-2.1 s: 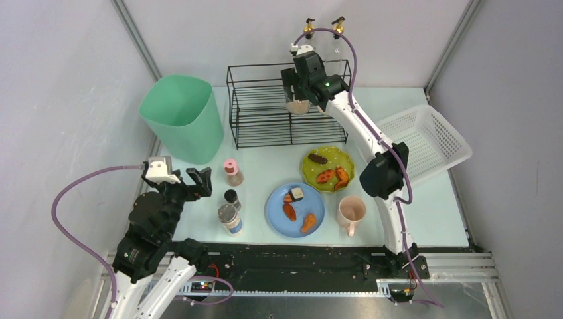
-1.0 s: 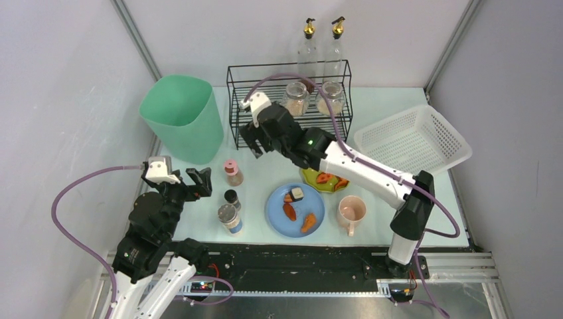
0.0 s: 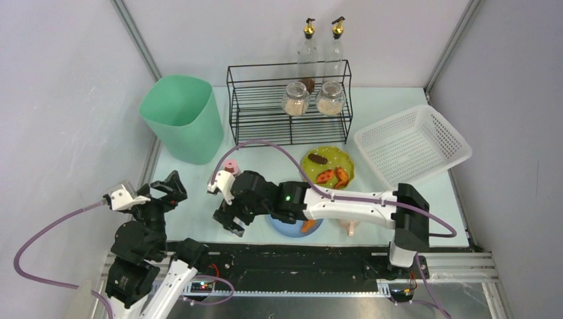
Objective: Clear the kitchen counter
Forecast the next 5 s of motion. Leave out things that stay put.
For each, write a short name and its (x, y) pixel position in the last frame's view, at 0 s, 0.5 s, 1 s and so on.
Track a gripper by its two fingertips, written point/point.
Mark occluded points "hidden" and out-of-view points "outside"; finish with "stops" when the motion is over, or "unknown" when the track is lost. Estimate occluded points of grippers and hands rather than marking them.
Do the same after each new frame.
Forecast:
shaker with blue label: (230, 218) (230, 218) (231, 218) (233, 212) (250, 157) (264, 106) (267, 80) (267, 76) (269, 82) (272, 85) (268, 80)
robot's right gripper: (225, 226)/(236, 202) (222, 228)/(234, 203) (223, 223)/(232, 206) (226, 217)/(234, 202) (246, 160)/(258, 147) (262, 98)/(278, 89) (262, 68)/(279, 62) (260, 68)/(277, 63) (264, 75)/(279, 70) (265, 67)/(281, 64) (262, 60)/(278, 57)

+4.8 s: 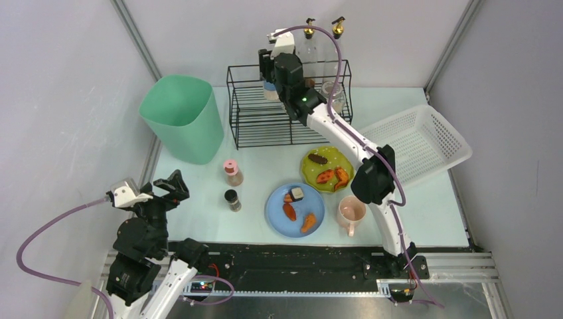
shaker with blue label: (271, 81) (264, 78) (267, 68) (271, 57) (273, 64) (273, 73) (275, 75) (275, 76) (275, 78) hidden (275, 78)
robot's right gripper: (264, 60)/(280, 58) (257, 59)/(273, 56) (262, 43)/(279, 40) (266, 33)/(283, 31) (265, 44)/(282, 43) (266, 61)/(281, 59) (269, 62)/(284, 60) (269, 66)/(284, 64) (268, 67)/(284, 65) (256, 65)/(279, 60) (241, 79)/(266, 68)

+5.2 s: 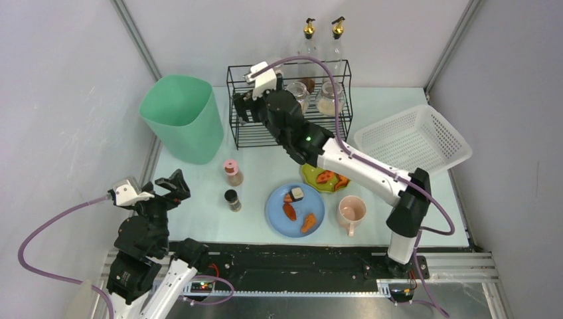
spice jar with pink lid: (233, 172) (233, 172) (233, 172) (233, 172) (232, 172) (231, 173) (232, 173) (236, 161) (258, 122) (259, 102) (267, 102)
robot's right gripper: (238, 100)/(264, 88) (234, 152)/(257, 137) (224, 173)/(246, 160) (224, 172)/(246, 162) (219, 170)/(241, 161) (221, 170)/(237, 162) (223, 169)/(234, 163) (229, 159)/(241, 152) (250, 116)/(264, 110) (254, 89)/(268, 85) (263, 99)/(276, 95)

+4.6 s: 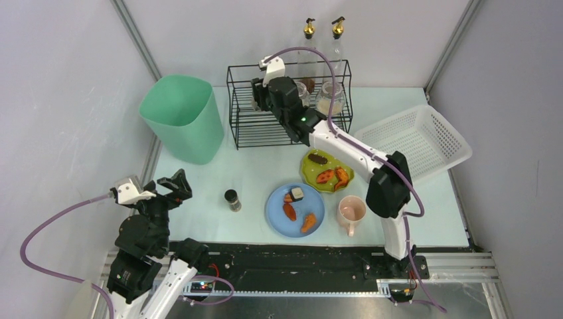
spice jar with pink lid: (259, 100) (269, 102) (274, 103) stops
small shaker with black lid: (232, 200) (232, 200) (232, 200) (232, 200) (232, 200) (232, 200) (232, 200) (232, 200) (232, 200) (239, 178) (257, 135)
robot's right gripper: (255, 92)/(268, 88) (265, 99)/(278, 95) (267, 100)/(285, 95) (265, 108)/(286, 100) (236, 140)/(257, 126) (229, 184)/(247, 169) (223, 204)/(239, 187) (223, 205)/(237, 191) (225, 198)/(234, 190) (232, 177)/(241, 169) (251, 128)/(263, 123)

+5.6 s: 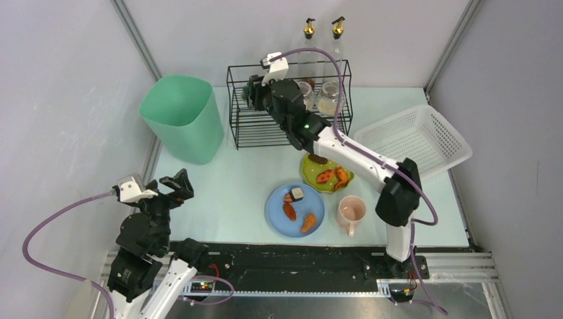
small shaker with black lid: (250, 94) (252, 97) (253, 102) (255, 106) (257, 110) stops
robot's left gripper: (156, 179)/(183, 169) (157, 178)/(184, 168) (158, 178)/(185, 168) (159, 178)/(186, 168) (159, 178)/(186, 168) (159, 178)/(186, 168) (159, 178)/(186, 168) (159, 178)/(186, 168) (159, 178)/(186, 168) (162, 177)/(189, 168) (167, 176)/(194, 168)
robot's right gripper: (246, 87)/(258, 84) (246, 91)/(257, 90) (247, 98)/(257, 94) (249, 105)/(259, 101) (249, 105)/(260, 100) (246, 108)/(263, 101) (244, 114)/(261, 106) (246, 116)/(267, 105) (278, 152)/(299, 143) (313, 183)/(335, 178) (335, 205)/(355, 204)

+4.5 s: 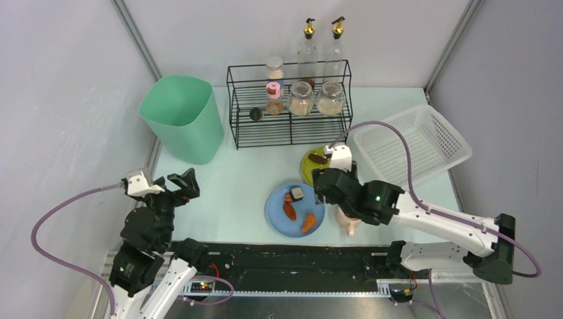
pink mug: (352, 212) (352, 212) (352, 212) (353, 211) (360, 196) (377, 166) (399, 148) (420, 130) (421, 129) (420, 138) (421, 138)
robot's left gripper: (164, 176)/(191, 168) (167, 176)/(194, 168) (168, 175)/(195, 168) (169, 175)/(197, 168) (172, 174)/(199, 168) stops
robot's right gripper: (317, 187)/(340, 182) (337, 206)/(357, 206) (333, 210)/(349, 210) (338, 208)/(341, 208) (345, 193)/(345, 193) (365, 149)/(366, 149) (404, 125)/(405, 126) (413, 122)/(414, 123) (412, 120)/(412, 120) (411, 131)/(411, 131) (413, 131)/(413, 131)

